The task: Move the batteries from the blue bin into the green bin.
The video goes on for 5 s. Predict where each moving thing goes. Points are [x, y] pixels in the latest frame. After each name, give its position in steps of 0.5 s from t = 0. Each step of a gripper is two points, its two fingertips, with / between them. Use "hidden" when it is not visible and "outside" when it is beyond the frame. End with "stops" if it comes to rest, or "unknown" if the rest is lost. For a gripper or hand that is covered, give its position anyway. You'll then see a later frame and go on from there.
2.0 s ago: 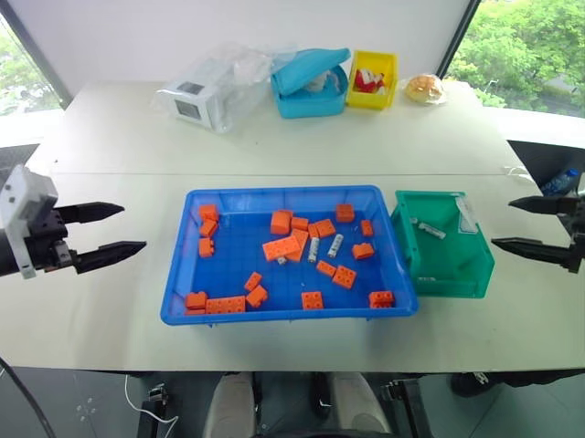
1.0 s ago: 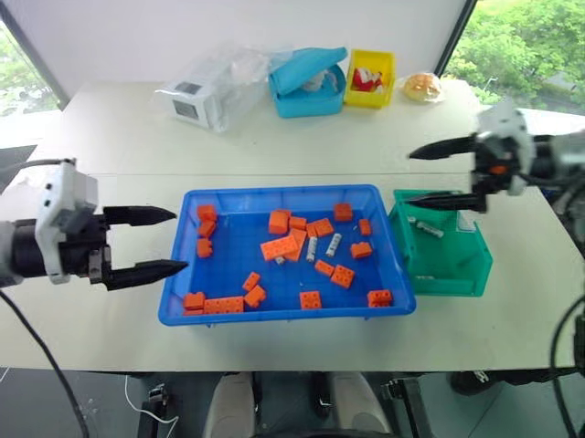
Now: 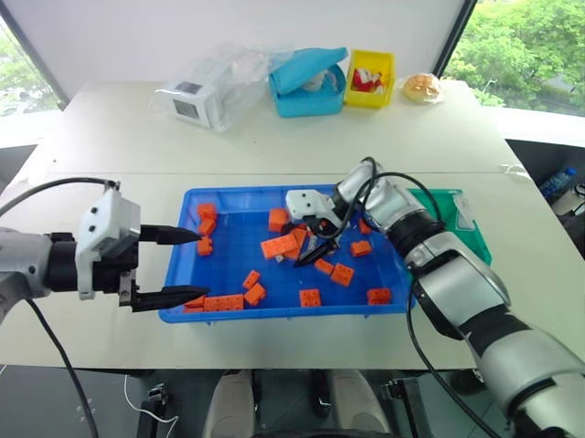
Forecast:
grey battery: [277, 254] [277, 254] [275, 252] [274, 250] [275, 245] [276, 239] [330, 224] [416, 234] hidden hidden hidden
grey battery: [335, 243] [352, 249] [342, 250] [334, 251] stops
long orange brick: [280, 247] [266, 248] [219, 254] [215, 266] stops
long orange brick: [295, 245] [308, 240] stops
small orange brick: [366, 227] hidden hidden [340, 213] [340, 213] [340, 213] [340, 213] [340, 213] hidden hidden hidden
left gripper: [202, 237]/[209, 290] [204, 232]/[213, 283] [207, 226]/[217, 277] [207, 223]/[218, 276] [211, 223]/[221, 275] [214, 222]/[224, 275] [229, 224]/[238, 275] [250, 220]/[257, 268] [250, 223]/[255, 271] [248, 224]/[254, 272] [245, 220]/[253, 268]
right gripper: [282, 228]/[293, 266] [272, 234]/[275, 257] [231, 238]/[239, 266] [251, 238]/[272, 272] [259, 233]/[275, 264] [267, 227]/[278, 255] [328, 204]/[327, 236] [427, 195]/[411, 235] [359, 219]/[352, 250] [317, 239]/[317, 251] [322, 238]/[325, 249]

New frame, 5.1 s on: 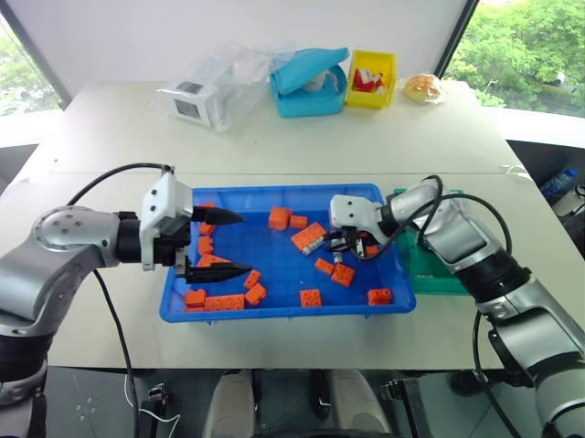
grey battery: [314, 245] [314, 245] [315, 248] [315, 252] [346, 226] [407, 219] [424, 265] [426, 271] stops
grey battery: [336, 251] [339, 250] [339, 250] [339, 250] [339, 250] [338, 250] [336, 250] [337, 250] [332, 249] [319, 248] [365, 256]
long orange brick: [308, 236] [308, 236] [304, 236] [301, 235] [298, 233] stops
left gripper: [244, 219]/[252, 267] [242, 219]/[250, 267] [242, 214]/[251, 263] [242, 212]/[251, 260] [246, 214]/[255, 262] [255, 215]/[262, 262] [258, 212]/[265, 259] [257, 212]/[265, 259] [258, 212]/[267, 258] [258, 212]/[267, 258] [243, 205]/[252, 249]
right gripper: [323, 237]/[326, 249] [320, 231]/[323, 256] [317, 234]/[320, 259] [318, 238]/[319, 256] [353, 221]/[351, 231] [415, 186]/[406, 203] [402, 199]/[389, 228] [346, 233]/[337, 262] [337, 237]/[330, 262] [330, 244]/[327, 254] [382, 225]/[374, 247]

